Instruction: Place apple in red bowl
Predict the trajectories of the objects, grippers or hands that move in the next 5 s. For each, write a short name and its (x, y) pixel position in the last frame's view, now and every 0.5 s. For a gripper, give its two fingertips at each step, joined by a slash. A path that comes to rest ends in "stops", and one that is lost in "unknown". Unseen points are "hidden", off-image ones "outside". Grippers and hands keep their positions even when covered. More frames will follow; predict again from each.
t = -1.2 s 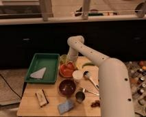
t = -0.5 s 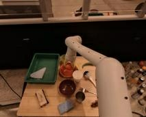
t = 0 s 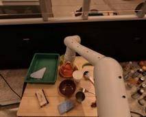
red apple: (68, 67) (68, 68) (68, 70) (67, 71) stops
robot's right gripper: (71, 70)/(64, 68) (75, 70)/(62, 66) (74, 69)/(61, 65) (75, 68)/(61, 64) (75, 67)/(61, 63) stops

